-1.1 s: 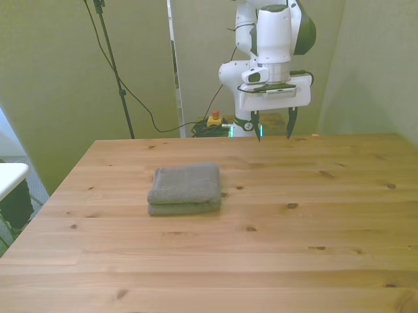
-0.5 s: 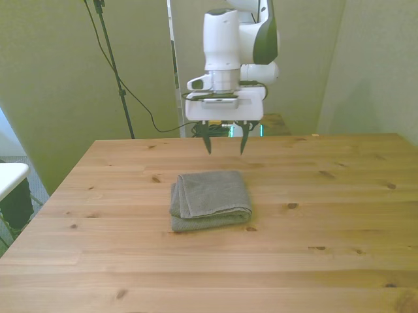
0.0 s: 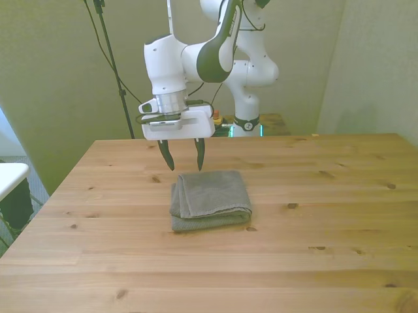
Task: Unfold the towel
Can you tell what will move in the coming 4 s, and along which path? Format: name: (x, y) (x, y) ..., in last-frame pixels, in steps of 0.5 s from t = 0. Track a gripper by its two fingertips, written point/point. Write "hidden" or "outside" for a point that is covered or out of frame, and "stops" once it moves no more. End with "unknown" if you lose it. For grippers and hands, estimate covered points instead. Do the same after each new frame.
gray towel: (210, 200) (210, 200) (211, 201) (213, 202) (214, 202) (214, 201) (218, 199) (246, 202) (266, 205)
gripper: (174, 167)/(199, 167) (176, 176)/(200, 172) (184, 183)/(208, 177) (186, 183)/(206, 178) (190, 181)/(202, 178) (197, 174)/(198, 174) (217, 164)/(217, 164) (301, 167)/(301, 167) (315, 180)/(315, 180)

